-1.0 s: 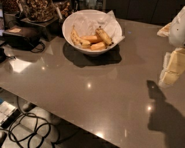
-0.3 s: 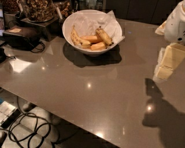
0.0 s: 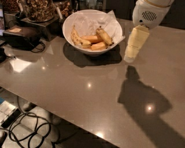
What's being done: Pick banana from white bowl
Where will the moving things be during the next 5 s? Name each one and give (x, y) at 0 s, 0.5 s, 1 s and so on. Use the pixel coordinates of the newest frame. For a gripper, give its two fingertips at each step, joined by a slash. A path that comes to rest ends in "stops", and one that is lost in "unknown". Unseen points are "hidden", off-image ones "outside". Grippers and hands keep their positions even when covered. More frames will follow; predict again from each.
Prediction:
brown-spotted banana: (104, 36) (104, 36) (104, 36) (104, 36) (104, 36) (104, 36) (104, 36) (105, 36) (105, 36) (104, 34) (106, 32)
robot gripper: (128, 61)/(136, 23) (122, 56)/(131, 21) (107, 46)/(122, 19) (96, 40)/(117, 19) (94, 40)/(114, 22) (94, 41)/(113, 26) (94, 42)/(112, 28) (95, 42)/(110, 31) (100, 41)/(107, 34) (100, 38)/(106, 32) (103, 37)/(109, 30)

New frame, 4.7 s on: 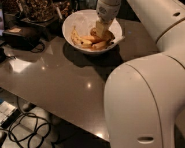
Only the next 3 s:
brown-spotted banana: (103, 33) (107, 31) (106, 31) (105, 28) (103, 26) (100, 26) (97, 29)
robot gripper: (100, 38)/(106, 31) (105, 36)/(110, 30) (105, 37)/(110, 30) (103, 34)/(109, 27) (102, 33)/(107, 26) (99, 34)/(104, 26) (95, 38)/(101, 30)

